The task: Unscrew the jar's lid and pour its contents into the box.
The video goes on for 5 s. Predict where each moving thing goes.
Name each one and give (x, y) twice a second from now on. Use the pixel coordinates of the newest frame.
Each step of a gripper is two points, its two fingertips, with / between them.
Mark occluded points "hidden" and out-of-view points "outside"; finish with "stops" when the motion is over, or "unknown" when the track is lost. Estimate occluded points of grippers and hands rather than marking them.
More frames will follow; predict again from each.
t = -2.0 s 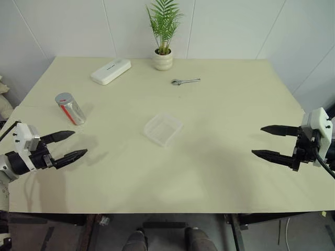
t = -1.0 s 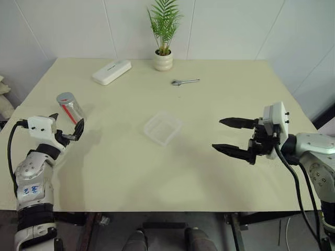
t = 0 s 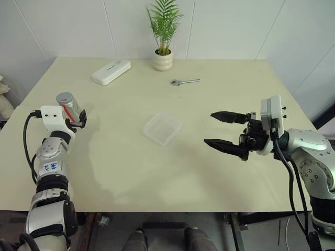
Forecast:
clear plastic jar: (71, 110) (71, 110) (71, 110) (73, 110) (81, 110) (110, 118) (118, 127) (132, 123) (156, 121) (172, 123) (173, 123)
grey lid with red mark: (64, 98) (64, 98) (64, 98) (67, 98) (75, 99) (106, 108) (114, 116) (129, 112) (154, 108) (172, 109) (173, 109)
left gripper: (60, 107)/(85, 109) (54, 102)/(79, 105) (57, 103)/(80, 105) (62, 101)/(79, 101) (70, 103)/(85, 105) (103, 109)/(115, 115) (111, 117)/(123, 125) (127, 113)/(136, 124) (152, 109)/(159, 122) (168, 110)/(175, 124) (170, 108)/(175, 125)
right gripper: (210, 115)/(204, 140) (211, 115)/(204, 139) (211, 113)/(203, 137) (210, 113)/(203, 137) (210, 112)/(202, 136) (209, 111)/(202, 136) (212, 111)/(202, 136) (208, 104)/(195, 129) (195, 86)/(177, 105) (178, 91)/(159, 107) (173, 97)/(155, 114)

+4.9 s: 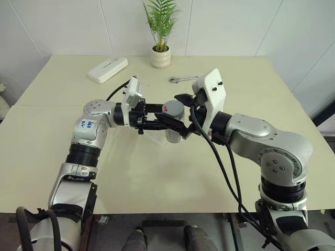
clear plastic jar: (173, 122) (173, 123) (172, 124) (173, 123) (176, 124) (180, 120) (184, 118) (177, 120) (172, 121) stops
grey lid with red mark: (173, 109) (173, 110) (173, 110) (174, 110) (177, 110) (178, 106) (171, 107) (165, 109) (161, 109) (160, 109) (163, 109)
left gripper: (170, 108)/(175, 124) (169, 109)/(175, 125) (168, 109)/(174, 125) (169, 109)/(173, 126) (172, 110)/(177, 127) (174, 107)/(179, 124) (171, 109)/(176, 127) (164, 111)/(172, 128) (160, 110)/(164, 129) stops
right gripper: (174, 96)/(155, 114) (172, 99)/(157, 113) (170, 100)/(157, 113) (172, 100)/(160, 115) (172, 100)/(163, 116) (173, 95)/(163, 113) (165, 94)/(154, 122) (151, 100)/(144, 135) (161, 95)/(152, 127) (166, 97)/(156, 128) (169, 98)/(158, 127)

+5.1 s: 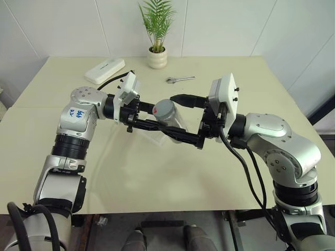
clear plastic jar: (171, 122) (169, 123) (167, 119) (168, 120) (165, 123) (165, 122) (164, 124) (163, 124) (165, 121) (166, 120) (168, 119)
right gripper: (170, 98)/(158, 127) (173, 100)/(162, 131) (167, 95)/(154, 122) (162, 83)/(145, 108) (159, 88)/(143, 111) (162, 90)/(146, 113) (163, 92)/(148, 114) (172, 95)/(157, 117) (167, 88)/(150, 111) (160, 88)/(143, 110) (163, 86)/(147, 108)

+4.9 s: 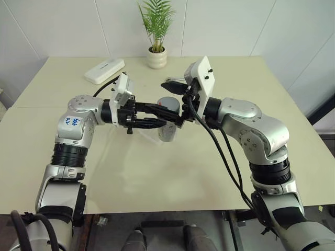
right gripper: (160, 85)/(144, 107) (175, 90)/(160, 113) (169, 92)/(155, 113) (167, 89)/(151, 110) (163, 86)/(147, 107) (164, 86)/(147, 108) (173, 88)/(157, 109) (173, 90)/(157, 111) (170, 91)/(154, 112) (169, 91)/(152, 110) (169, 88)/(149, 106)

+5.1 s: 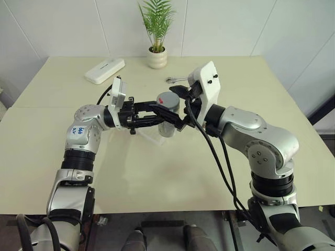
clear plastic jar: (167, 115) (167, 115) (168, 118) (169, 119) (171, 119) (173, 120) (173, 119) (178, 122) (176, 123) (173, 123) (171, 123)
grey lid with red mark: (168, 101) (168, 101) (170, 104) (170, 105) (171, 105) (174, 105) (174, 104) (177, 109) (175, 109) (173, 110) (171, 110)
left gripper: (163, 105)/(166, 119) (164, 105)/(167, 119) (164, 108)/(167, 122) (165, 109)/(167, 123) (166, 107)/(169, 122) (169, 108)/(171, 123) (169, 107)/(171, 122) (172, 110)/(174, 126) (170, 111)/(172, 127) (168, 111)/(171, 128) (166, 111)/(169, 128)
right gripper: (169, 88)/(149, 106) (167, 90)/(152, 105) (165, 95)/(154, 110) (164, 95)/(155, 112) (165, 95)/(157, 112) (167, 96)/(160, 112) (166, 95)/(159, 111) (159, 95)/(151, 121) (159, 93)/(150, 120) stops

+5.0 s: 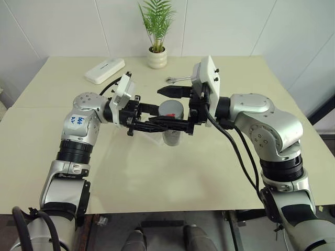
clear plastic jar: (171, 123) (171, 121) (168, 120) stops
grey lid with red mark: (171, 110) (171, 108) (167, 106) (163, 107) (163, 106) stops
left gripper: (166, 111)/(169, 128) (166, 110)/(168, 126) (163, 109)/(165, 124) (159, 110)/(161, 124) (159, 109)/(162, 123) (159, 109)/(162, 123) (159, 108)/(162, 122) stops
right gripper: (157, 92)/(148, 119) (164, 91)/(155, 117) (174, 92)/(165, 119) (178, 93)/(169, 121) (160, 87)/(149, 110) (156, 85)/(142, 107) (166, 87)/(152, 109) (184, 87)/(169, 109) (180, 88)/(167, 112) (162, 85)/(151, 109) (155, 88)/(147, 112)

